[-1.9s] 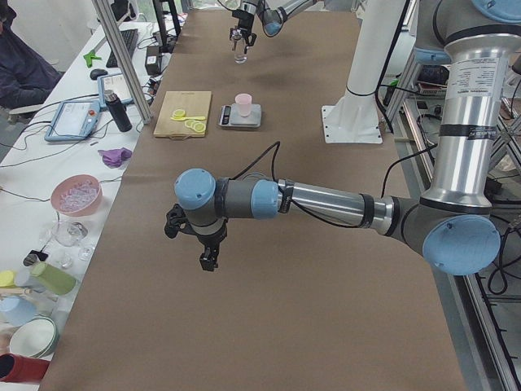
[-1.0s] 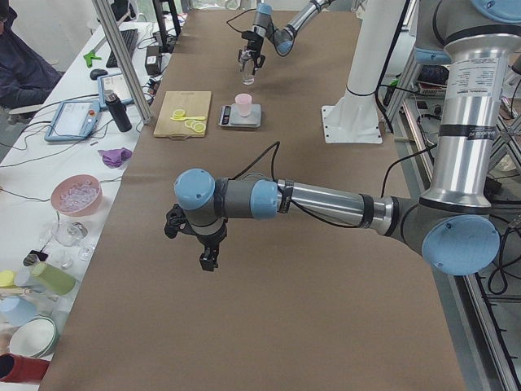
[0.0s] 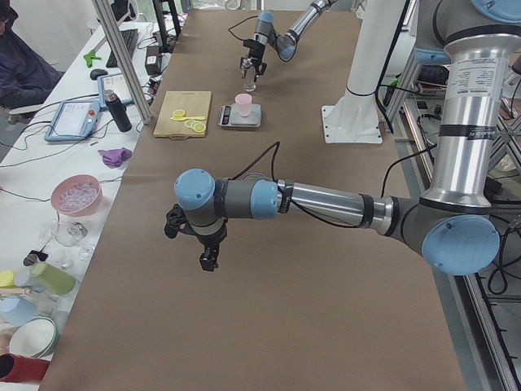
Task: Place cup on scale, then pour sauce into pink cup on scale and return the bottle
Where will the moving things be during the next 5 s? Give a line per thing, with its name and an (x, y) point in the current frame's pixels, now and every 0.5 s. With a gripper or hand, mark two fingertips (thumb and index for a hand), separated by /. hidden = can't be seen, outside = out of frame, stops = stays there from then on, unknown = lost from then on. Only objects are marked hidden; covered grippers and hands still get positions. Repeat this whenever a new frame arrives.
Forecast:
right gripper: (243, 78)/(255, 81) (243, 79)/(255, 82) (243, 80)/(256, 83) (242, 79)/(257, 82) (241, 77)/(257, 80) (240, 68)/(254, 73) (235, 53)/(246, 58) (230, 37)/(238, 43) (231, 25)/(235, 31) (235, 16)/(237, 22) (241, 12)/(243, 17)
human hand on the left: outside outside outside outside outside outside outside (45, 90)/(48, 96) (38, 97)/(41, 102) (33, 103)/(35, 106) outside
human hand on the right: outside outside outside outside outside outside outside (53, 82)/(55, 86) (46, 91)/(48, 95) (40, 98)/(42, 103) (40, 98)/(42, 103)

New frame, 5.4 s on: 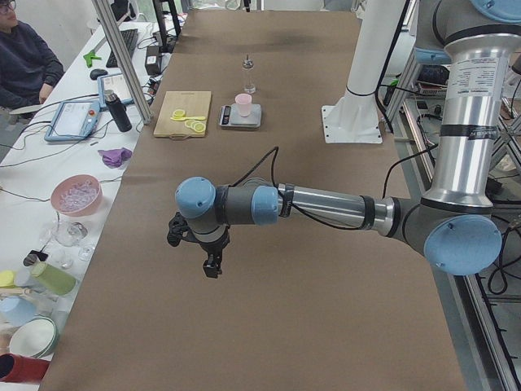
left gripper: (212, 278)/(216, 274) (210, 283)/(214, 280) (211, 285)/(215, 282) (211, 286)/(215, 282) (212, 286)/(216, 283) (213, 291)/(217, 287) (213, 298)/(217, 295) (213, 305)/(217, 301) (212, 307)/(216, 304) stops
human hand on the left: outside (49, 67)/(51, 72) (22, 37)/(25, 36) (22, 44)/(26, 44) (31, 62)/(36, 66) (35, 71)/(41, 76) stops
human hand on the right: (41, 99)/(42, 103) (48, 79)/(50, 85) (40, 86)/(43, 93) (35, 89)/(39, 96) stops

